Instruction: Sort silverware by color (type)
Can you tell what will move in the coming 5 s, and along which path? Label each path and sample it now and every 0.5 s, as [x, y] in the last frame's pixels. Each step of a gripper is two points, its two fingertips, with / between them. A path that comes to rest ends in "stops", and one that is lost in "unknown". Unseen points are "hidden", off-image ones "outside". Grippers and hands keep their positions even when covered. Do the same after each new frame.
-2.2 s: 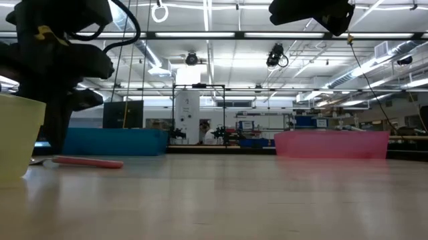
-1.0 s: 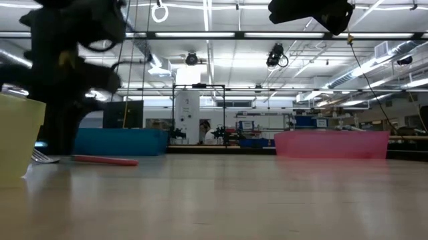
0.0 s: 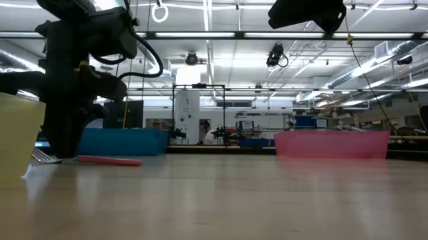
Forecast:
fork with red handle: [85, 159] [90, 159] [93, 159] [93, 159] [93, 159] [95, 158] [108, 154] [129, 139] [184, 80] [239, 21] [242, 26]
robot's left gripper: [63, 161]/[55, 161] [68, 160]/[68, 160] [94, 144]/[94, 144] [84, 147]/[83, 146] [82, 148]/[72, 145] [86, 161]/[77, 159] [92, 161]/[88, 161] [117, 148]/[117, 148] [193, 89]/[193, 89] [233, 28]/[233, 28] [237, 33]/[237, 33]
robot's right gripper: [273, 18]/[273, 26] [271, 19]/[271, 26] outside outside [262, 13]/[261, 19] [264, 16]/[263, 22] [264, 18]/[264, 24] [260, 19]/[260, 24] [258, 6]/[259, 11] [253, 21]/[258, 23] [247, 1]/[250, 5]

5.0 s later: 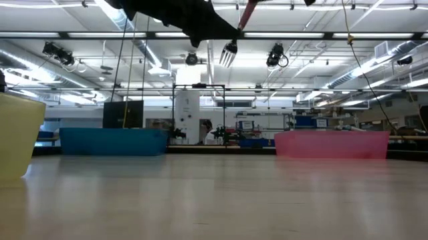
fork with red handle: [242, 26] [246, 9] [246, 6] [245, 2] [246, 6] [266, 34] [299, 78] [318, 105] hidden hidden hidden
robot's left gripper: [237, 33]/[237, 33] [243, 13]/[243, 13] outside outside outside [240, 26]/[240, 23] [226, 39]/[226, 35] [187, 34]/[186, 30] [163, 40]/[161, 36] [149, 68]/[147, 64] [154, 26]/[151, 20]
robot's right gripper: [247, 1]/[250, 5] outside outside outside/[251, 3] outside/[245, 1] [248, 21]/[249, 23] [288, 80]/[289, 79] [315, 109]/[316, 108] [325, 129]/[326, 127] [325, 130]/[327, 126] [327, 117]/[331, 113]

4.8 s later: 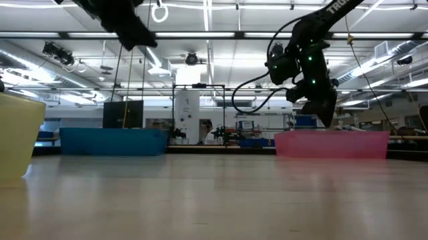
robot's left gripper: [158, 48]/[156, 43] [135, 27]/[132, 21] [106, 38]/[99, 32] [91, 43]/[80, 36] [78, 41]/[64, 35] [76, 51]/[62, 45] [68, 76]/[54, 71] [76, 65]/[64, 59] [98, 50]/[91, 44] [107, 58]/[102, 53] [110, 57]/[105, 52]
robot's right gripper: [328, 127]/[330, 121] [300, 88]/[305, 87] [298, 58]/[302, 62] [304, 80]/[306, 85] [311, 92]/[311, 96] [314, 99]/[314, 103] [314, 101]/[314, 104] [313, 80]/[314, 85] [317, 62]/[318, 68] [325, 46]/[326, 53] [330, 38]/[330, 46]

